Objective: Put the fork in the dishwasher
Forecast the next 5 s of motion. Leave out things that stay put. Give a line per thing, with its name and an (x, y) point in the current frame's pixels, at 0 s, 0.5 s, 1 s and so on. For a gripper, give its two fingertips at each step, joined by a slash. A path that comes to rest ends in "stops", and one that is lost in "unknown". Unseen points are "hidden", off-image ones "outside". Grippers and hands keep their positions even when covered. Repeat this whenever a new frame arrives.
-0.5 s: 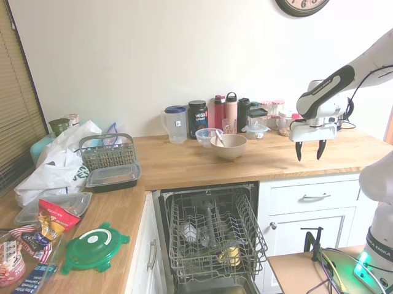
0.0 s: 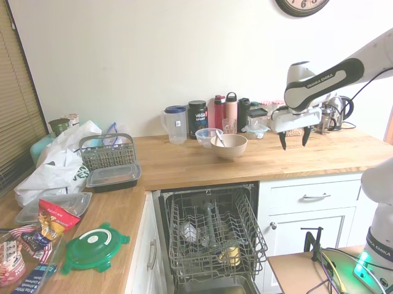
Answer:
silver fork: (222, 141) (222, 141) (222, 141) (222, 141) (222, 141) (222, 141) (222, 142) (223, 144) (224, 142) (225, 143) (229, 173)
gripper: (303, 147)/(286, 151) (284, 129)/(266, 135) (252, 120)/(237, 127) (236, 128)/(223, 134) (234, 140)/(222, 145) (229, 142)/(218, 148) (224, 143)/(216, 147) (222, 144)/(218, 146) (219, 141)/(218, 142) (216, 127)/(215, 127) (219, 169)/(219, 169)

